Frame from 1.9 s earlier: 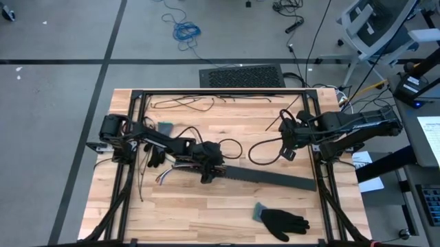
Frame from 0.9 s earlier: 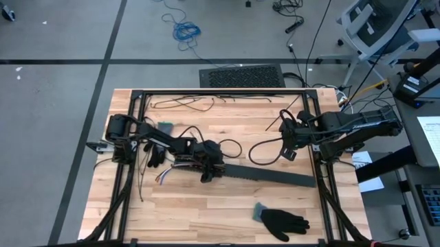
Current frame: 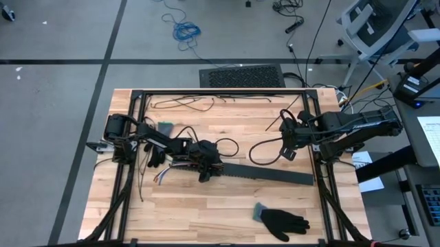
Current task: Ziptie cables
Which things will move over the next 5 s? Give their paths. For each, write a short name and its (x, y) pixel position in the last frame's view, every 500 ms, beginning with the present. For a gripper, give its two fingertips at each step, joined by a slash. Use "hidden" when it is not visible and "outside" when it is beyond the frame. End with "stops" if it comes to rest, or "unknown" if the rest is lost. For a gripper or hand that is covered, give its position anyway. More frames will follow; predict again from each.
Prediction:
long black duct cover: (267, 174) (268, 170) (268, 170) (268, 170) (266, 170) (263, 169) (261, 168) stops
robot's left gripper: (222, 164)/(220, 176) (223, 163)/(221, 174) (223, 162)/(222, 172) (223, 162)/(222, 172) (223, 162)/(222, 172) (224, 162)/(222, 172) (224, 161)/(222, 171) (229, 159)/(226, 172) (212, 141)/(211, 156) (196, 152)/(195, 165) (196, 156)/(194, 170)
robot's right gripper: (283, 138)/(285, 133) (282, 138)/(285, 134) (262, 152)/(264, 147) (246, 164)/(248, 160) (246, 167)/(248, 163) (238, 166)/(240, 162) stops

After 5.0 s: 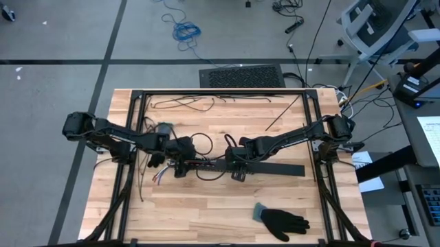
robot's right gripper: (236, 165)/(237, 160) (235, 165)/(237, 160) (235, 165)/(237, 160) (234, 165)/(236, 160) (230, 166)/(231, 161) (223, 167)/(224, 163) (213, 161)/(215, 157) (212, 140)/(213, 139) (241, 157)/(241, 157) (240, 165)/(240, 165) (230, 167)/(230, 167)

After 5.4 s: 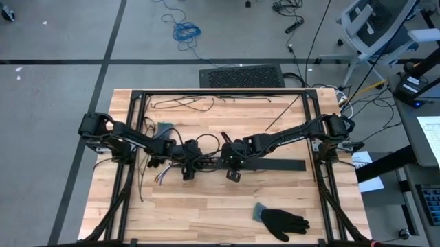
robot's left gripper: (203, 159)/(203, 169) (203, 159)/(203, 169) (203, 159)/(203, 169) (206, 161)/(206, 171) (204, 161)/(204, 174) (217, 156)/(217, 171) (218, 161)/(217, 176) (220, 157)/(219, 173) (219, 159)/(217, 175) stops
robot's right gripper: (229, 166)/(229, 166) (229, 164)/(229, 164) (231, 163)/(231, 163) (236, 154)/(236, 154) (236, 152)/(236, 152) (243, 152)/(243, 152) (244, 151)/(244, 151) (243, 150)/(243, 150) (243, 149)/(243, 149) stops

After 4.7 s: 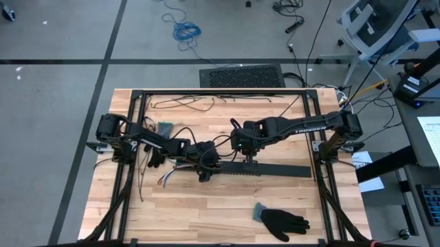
multicolored wire bundle: (195, 166) (195, 165) (195, 165) (195, 165) (195, 165) (194, 165) (194, 165) (194, 164) (194, 161) (195, 156) (195, 156)
robot's left gripper: (221, 160)/(219, 174) (221, 160)/(220, 172) (221, 159)/(220, 171) (220, 160)/(220, 170) (220, 160)/(220, 170) (220, 160)/(220, 169) (220, 160)/(219, 169) (220, 159)/(219, 169) (219, 153)/(218, 167) (209, 145)/(206, 160) (198, 147)/(194, 161)
robot's right gripper: (243, 149)/(243, 149) (241, 147)/(241, 147) (241, 147)/(241, 147) (241, 147)/(241, 147) (251, 161)/(251, 161) (256, 163)/(256, 163) (243, 166)/(243, 166) (241, 165)/(241, 165) stops

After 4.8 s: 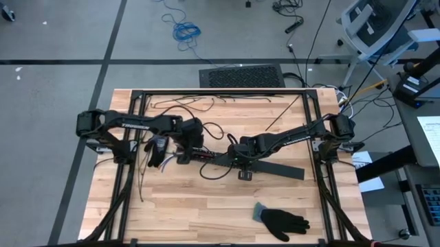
multicolored wire bundle: (195, 156) (195, 156) (195, 155) (194, 155) (194, 156) (194, 158) (194, 165) stops
robot's left gripper: (199, 146)/(195, 160) (200, 149)/(196, 163) (201, 150)/(197, 164) (197, 146)/(194, 160) (195, 149)/(191, 161) (198, 152)/(193, 164) (201, 161)/(199, 173) stops
robot's right gripper: (240, 163)/(240, 163) (240, 163)/(240, 163) (240, 162)/(240, 162) (240, 162)/(240, 162) (240, 162)/(240, 162) (241, 165)/(241, 165) (243, 165)/(243, 165) (244, 164)/(244, 164) (239, 164)/(239, 164) (226, 163)/(226, 163) (219, 165)/(219, 165)

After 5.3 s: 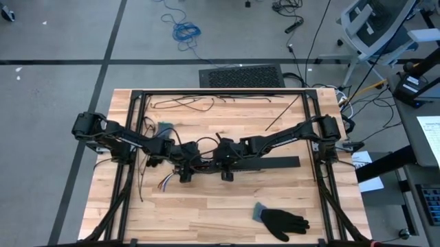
black slotted cable duct: (220, 165) (221, 165) (222, 164) (222, 164) (222, 165) (222, 165) (222, 164) (220, 164) (217, 165) (214, 165) (210, 165)
long black duct cover: (256, 163) (257, 163) (256, 162) (256, 162) (256, 163) (256, 163) (256, 161) (255, 162) (253, 163) (250, 164) (246, 165)
multicolored wire bundle: (196, 167) (197, 166) (197, 165) (197, 165) (197, 165) (197, 165) (197, 165) (195, 165) (193, 166) (190, 166) (186, 165)
robot's left gripper: (202, 163)/(201, 172) (203, 162)/(202, 171) (203, 162)/(202, 171) (203, 162)/(202, 171) (203, 162)/(202, 171) (203, 162)/(202, 170) (203, 161)/(202, 170) (203, 160)/(202, 169) (202, 161)/(202, 170) (194, 162)/(192, 171) (192, 161)/(190, 170)
robot's right gripper: (217, 165)/(217, 165) (207, 166)/(207, 166) (201, 163)/(201, 163) (228, 162)/(228, 161) (275, 157)/(275, 157) (308, 158)/(308, 158) (295, 165)/(295, 165) (305, 156)/(305, 156) (305, 158)/(305, 158) (294, 160)/(294, 160) (294, 164)/(294, 164)

